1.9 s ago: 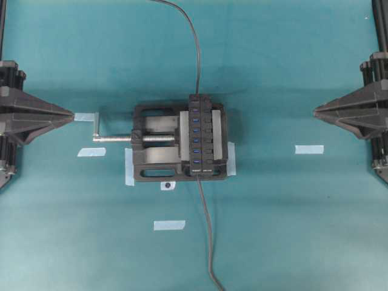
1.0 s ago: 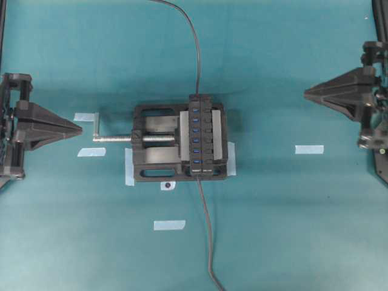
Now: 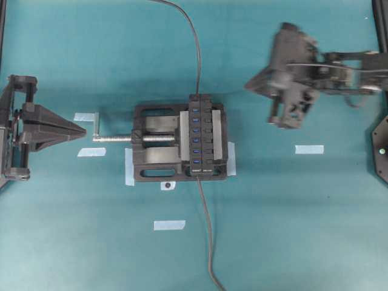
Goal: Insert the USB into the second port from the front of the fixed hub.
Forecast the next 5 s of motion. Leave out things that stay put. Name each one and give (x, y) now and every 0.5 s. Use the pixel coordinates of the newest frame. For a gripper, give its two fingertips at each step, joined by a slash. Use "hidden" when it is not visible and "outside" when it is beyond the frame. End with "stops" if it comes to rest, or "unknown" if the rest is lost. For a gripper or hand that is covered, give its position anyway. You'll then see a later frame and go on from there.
robot's left gripper: (82, 125)/(82, 126) (82, 125)/(82, 126) (82, 125)/(82, 126) (82, 125)/(82, 126) (79, 124)/(79, 126) (75, 124)/(74, 125) (75, 124)/(74, 125) (74, 123)/(74, 125) (74, 123)/(74, 125) (74, 123)/(74, 125) (71, 122)/(71, 124)
robot's right gripper: (246, 86)/(246, 85) (218, 84)/(218, 84) (203, 91)/(203, 91) (203, 93)/(203, 93) (199, 106)/(203, 78) (195, 113)/(199, 79) (192, 110)/(196, 83) (193, 98)/(194, 95) (193, 98)/(194, 95) (189, 93)/(190, 91) (190, 112)/(190, 110)

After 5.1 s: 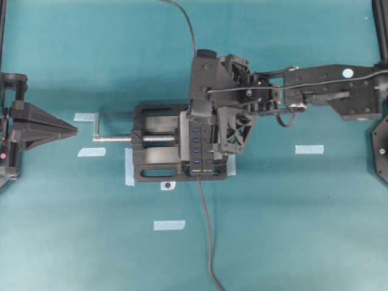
robot's right gripper: (189, 114)/(190, 111) (190, 125)/(190, 122) (196, 135)/(196, 133) (194, 145)/(194, 142) (194, 146)/(195, 144) (195, 147)/(195, 145) (196, 148)/(197, 146) (200, 149)/(200, 147) (200, 150)/(200, 148) stops

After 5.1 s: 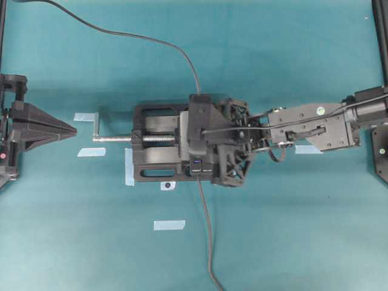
robot's right gripper: (199, 157)/(200, 144) (200, 165)/(204, 133) (199, 164)/(203, 131) (202, 161)/(206, 126) (206, 161)/(209, 126) stops

